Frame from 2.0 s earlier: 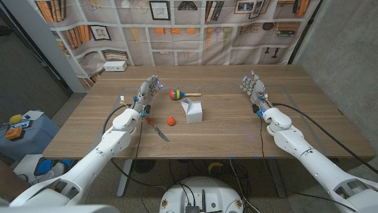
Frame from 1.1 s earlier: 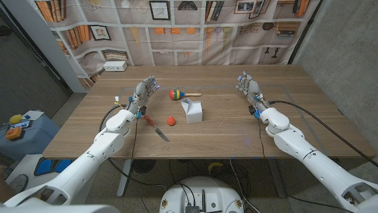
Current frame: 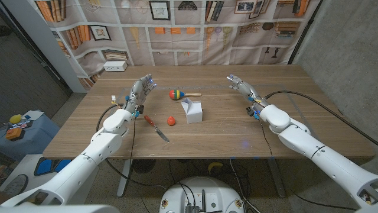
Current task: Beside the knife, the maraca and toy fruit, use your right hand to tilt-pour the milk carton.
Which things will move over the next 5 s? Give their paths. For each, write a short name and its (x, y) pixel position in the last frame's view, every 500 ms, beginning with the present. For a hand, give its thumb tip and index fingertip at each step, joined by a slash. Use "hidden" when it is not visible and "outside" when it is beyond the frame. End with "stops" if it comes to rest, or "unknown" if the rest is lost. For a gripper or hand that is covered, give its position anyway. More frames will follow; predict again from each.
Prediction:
left robot hand: (145, 76)/(150, 76) (145, 76)/(150, 75) (145, 75)/(149, 74) (145, 75)/(149, 74) (144, 75)/(149, 74) (145, 76)/(150, 76) (146, 78)/(151, 77) (146, 80)/(151, 79) (146, 82)/(151, 81) stops
right robot hand: (227, 78)/(230, 76) (222, 83)/(228, 76) (219, 91)/(224, 79) (215, 98)/(218, 83) (212, 105)/(213, 87) (208, 109)/(208, 91) (204, 113)/(203, 94) (203, 115)/(200, 95) (201, 116)/(198, 96) (200, 117)/(196, 96) (200, 117)/(194, 97)

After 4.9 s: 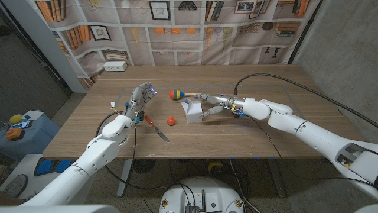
white milk carton: (193, 111) (193, 111) (193, 111) (193, 111) (193, 111) (194, 108) (195, 104) (198, 102) (201, 100) (204, 98) (207, 96)
right robot hand: (200, 117)/(194, 96) (199, 116)/(194, 98) (199, 116)/(193, 99) (198, 115)/(194, 99) (198, 114)/(195, 99) (199, 112)/(196, 97) (202, 108)/(198, 93) (205, 105)/(200, 90) (207, 102)/(202, 87) (210, 99)/(204, 85) (213, 98)/(206, 83)

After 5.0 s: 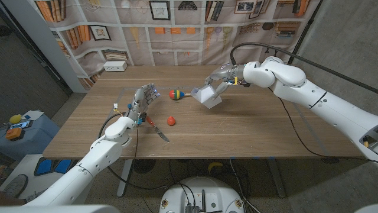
white milk carton: (207, 96) (212, 96) (215, 95) (217, 93) (219, 92) (220, 91) (220, 89) (220, 89) (218, 89) (217, 89) (214, 88)
right robot hand: (213, 98)/(206, 83) (217, 97)/(209, 82) (220, 96)/(210, 82) (222, 95)/(212, 81) (223, 94)/(213, 80) (224, 92)/(213, 79) (225, 91)/(213, 79) (225, 92)/(213, 79) (223, 92)/(213, 78) (222, 91)/(212, 77) (220, 90)/(211, 75)

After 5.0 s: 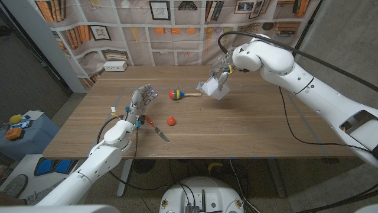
white milk carton: (214, 88) (211, 87) (210, 87) (209, 88) (208, 89) (206, 88) (205, 88) (203, 89) (202, 91) (200, 94) (199, 96)
right robot hand: (220, 90)/(211, 75) (217, 89)/(211, 73) (216, 89)/(211, 74) (214, 89)/(211, 74) (211, 89)/(210, 76) (209, 89)/(209, 75) (208, 89)/(208, 76) (206, 91)/(208, 78) (204, 93)/(206, 81) (202, 96)/(205, 84) (201, 99)/(203, 86)

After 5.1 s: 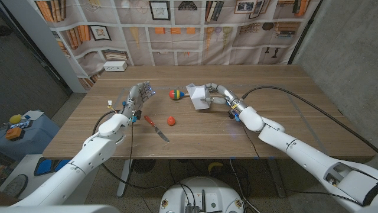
right robot hand: (201, 99)/(203, 86) (201, 101)/(203, 88) (201, 103)/(203, 90) (202, 104)/(203, 91) (202, 105)/(203, 90) (201, 104)/(204, 87) (203, 96)/(206, 82) (204, 86)/(208, 78) (211, 79)/(213, 75) (218, 72)/(218, 73) (221, 68)/(221, 72)

